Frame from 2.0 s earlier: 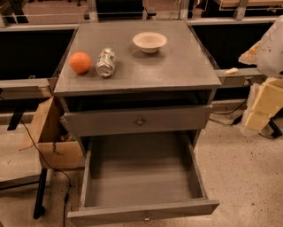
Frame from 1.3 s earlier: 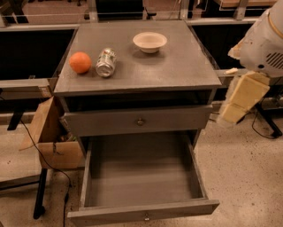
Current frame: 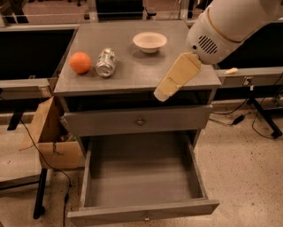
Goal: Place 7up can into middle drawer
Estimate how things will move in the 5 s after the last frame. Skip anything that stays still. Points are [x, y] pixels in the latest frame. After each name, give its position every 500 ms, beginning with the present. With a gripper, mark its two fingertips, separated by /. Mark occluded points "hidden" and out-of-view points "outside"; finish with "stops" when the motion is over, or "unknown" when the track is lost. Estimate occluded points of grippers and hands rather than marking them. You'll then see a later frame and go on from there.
robot gripper with yellow fingers: [159, 96]/[189, 47] [143, 84]/[175, 49] [127, 71]/[160, 50] [113, 62]/[149, 51] [104, 59]/[143, 50] [94, 57]/[137, 49] [79, 61]/[127, 55] [72, 63]/[121, 58] [70, 65]/[119, 61] [74, 68]/[122, 62] [80, 71]/[128, 64]

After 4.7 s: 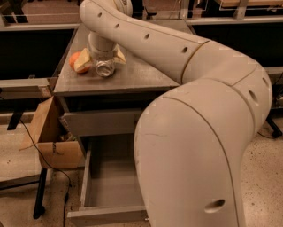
silver 7up can: [106, 63] [107, 62] [108, 62] [111, 59] [113, 56] [119, 51] [126, 47] [127, 51] [124, 51] [125, 57] [127, 74]
robot gripper with yellow fingers: [76, 70]/[124, 63] [83, 72]/[128, 64] [92, 73]/[129, 65] [97, 70]/[126, 63] [102, 67]/[124, 61] [109, 62]/[131, 57] [117, 61]/[138, 53] [119, 66]/[135, 54] [115, 66]/[131, 53] [116, 72]/[132, 59] [119, 90]/[134, 77]

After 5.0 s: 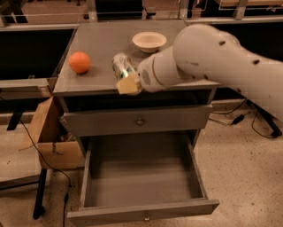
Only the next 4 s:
silver 7up can: [127, 74] [129, 108] [130, 141] [132, 167] [133, 176] [133, 171] [132, 169] [132, 164] [134, 161]
robot gripper with yellow fingers: [119, 90]/[134, 77] [121, 122]/[136, 110] [123, 154]/[138, 143] [124, 178]/[140, 168] [125, 185]/[141, 177] [125, 180]/[142, 172] [124, 178]/[141, 170] [124, 173]/[141, 165] [125, 168]/[141, 160]

